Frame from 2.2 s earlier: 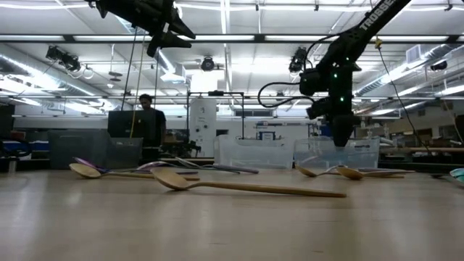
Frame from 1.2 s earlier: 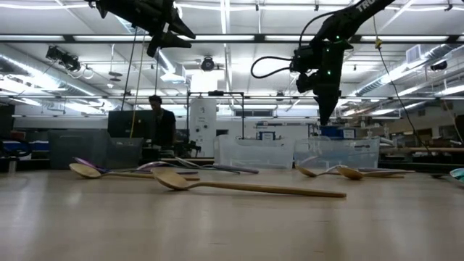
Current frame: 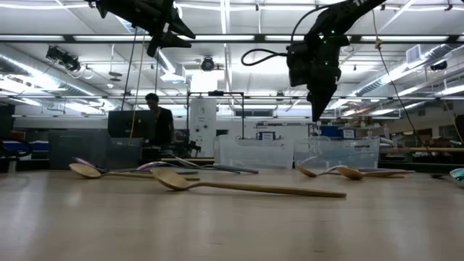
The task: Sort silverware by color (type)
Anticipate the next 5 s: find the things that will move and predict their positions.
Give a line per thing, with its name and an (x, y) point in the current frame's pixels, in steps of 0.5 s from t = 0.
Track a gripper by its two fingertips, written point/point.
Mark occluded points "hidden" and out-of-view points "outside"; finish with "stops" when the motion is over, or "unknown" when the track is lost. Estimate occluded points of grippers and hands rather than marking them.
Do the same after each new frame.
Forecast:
silver metal spoon: (355, 170) (355, 170) (355, 170) (355, 170) (355, 170) (356, 170) (358, 170) (328, 147) (266, 109) (256, 125) (257, 142)
robot's left gripper: (192, 46)/(196, 38) (184, 57)/(189, 52) (185, 55)/(189, 51) (186, 54)/(190, 50) (187, 52)/(193, 45) (189, 51)/(195, 43) (183, 46)/(188, 38) (180, 29)/(183, 19) (180, 28)/(185, 19) (181, 39)/(186, 31) (181, 43)/(186, 35)
robot's right gripper: (315, 117)/(314, 121) (317, 114)/(315, 118) (339, 132)/(335, 135) (363, 159)/(358, 161) (376, 167)/(370, 169) (376, 178)/(373, 178) (369, 174)/(368, 174) (324, 148)/(323, 149) (269, 113)/(268, 114) (250, 121)/(250, 121) (259, 149)/(259, 149)

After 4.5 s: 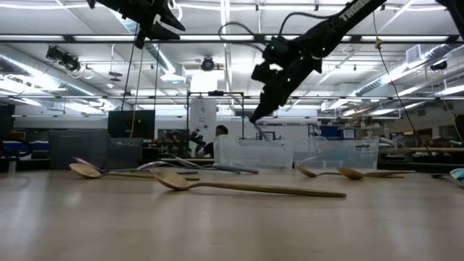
silver metal spoon: (256, 125) (257, 142) (258, 159) (257, 163) stops
robot's left gripper: (181, 39)/(186, 31) (181, 43)/(186, 35) (178, 49)/(183, 41) (178, 49)/(183, 41) (178, 49)/(184, 41) (168, 74)/(174, 65) (134, 99)/(137, 89) (120, 145)/(120, 139) (118, 167)/(118, 165) (131, 171)/(129, 170) (123, 179)/(123, 179)
robot's right gripper: (250, 121)/(250, 121) (259, 149)/(259, 149) (261, 148)/(262, 148) (255, 120)/(256, 121) (255, 116)/(254, 118) (267, 112)/(266, 115) (272, 113)/(271, 116) (280, 116)/(279, 119) stops

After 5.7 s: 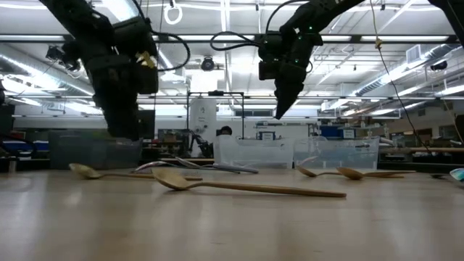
iridescent metal spoon: (132, 141) (131, 112) (116, 111) (106, 118) (111, 121) (106, 114) (91, 122) (91, 134) (109, 139) (120, 142) hidden
dark gray plastic bin: (96, 150) (96, 150) (96, 150) (96, 150) (96, 150) (96, 150) (96, 150) (107, 150) (124, 150) (135, 150) (137, 150)
robot's left gripper: (136, 137)/(136, 137) (136, 112)/(136, 112) (115, 115)/(116, 114) (107, 117)/(108, 117) (111, 123)/(112, 123) (120, 111)/(121, 111) (96, 125)/(97, 125) (98, 136)/(98, 136) (127, 141)/(128, 141) (140, 143)/(140, 143) (112, 147)/(120, 148)

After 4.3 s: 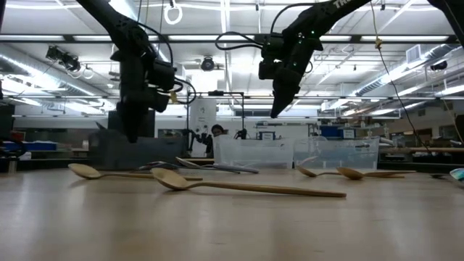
robot's left gripper: (134, 143)/(134, 143) (131, 146)/(134, 146) (100, 146)/(113, 147) (133, 139)/(144, 136) (152, 129)/(159, 130) (125, 147)/(131, 147) (116, 146)/(117, 146) (109, 141)/(116, 142) (149, 106)/(157, 104) (182, 111)/(187, 107) (185, 124)/(192, 118)
robot's right gripper: (272, 115)/(272, 117) (272, 115)/(272, 117) (272, 115)/(272, 117) (270, 114)/(270, 116) (270, 113)/(271, 116) (267, 112)/(268, 115) (263, 110)/(263, 113) (261, 109)/(262, 112) (261, 109)/(261, 112) (279, 113)/(278, 116) (312, 109)/(310, 114)

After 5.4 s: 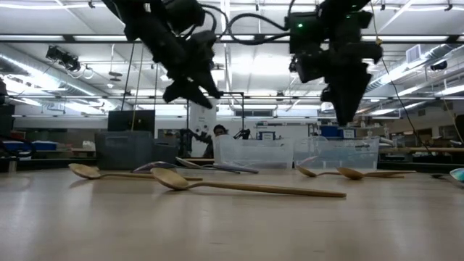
robot's left gripper: (213, 106)/(220, 97) (215, 94)/(222, 79) (219, 92)/(227, 75) (239, 60)/(246, 42) (176, 99)/(186, 96) (152, 119)/(159, 117) (144, 147)/(149, 147) (137, 158)/(142, 160) (135, 159)/(140, 159) (133, 166)/(137, 166) (136, 167)/(137, 167)
robot's right gripper: (349, 121)/(344, 126) (366, 128)/(359, 132) (335, 59)/(330, 68) (319, 34)/(318, 42) (318, 40)/(317, 47) (310, 50)/(310, 56) (301, 56)/(302, 62) stops

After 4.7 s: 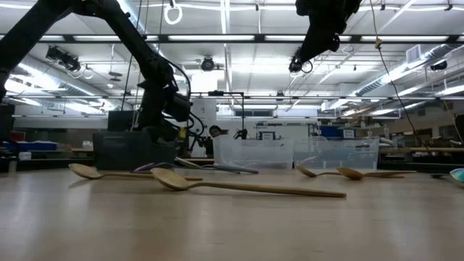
iridescent metal spoon: hidden hidden hidden hidden hidden hidden hidden (148, 119) (161, 103) (194, 81) (228, 59)
dark gray plastic bin: (135, 150) (134, 146) (136, 135) (139, 130) (140, 126) (141, 120) (144, 130) (147, 150) stops
robot's left gripper: (135, 167)/(137, 168) (136, 161)/(137, 161) (139, 151)/(140, 151) (142, 152)/(143, 152) (145, 136)/(146, 136) (147, 135)/(149, 135) (151, 134)/(152, 133) (156, 132)/(157, 132) (169, 105)/(170, 104) (220, 73)/(221, 72) (234, 56)/(235, 55)
robot's right gripper: (301, 56)/(302, 62) (301, 56)/(302, 62) (299, 55)/(300, 61) (281, 60)/(282, 65) (220, 77)/(223, 82) (172, 62)/(176, 67) (161, 58)/(164, 63) (166, 73)/(169, 76) (205, 56)/(207, 60) (239, 52)/(242, 58) (239, 39)/(241, 46)

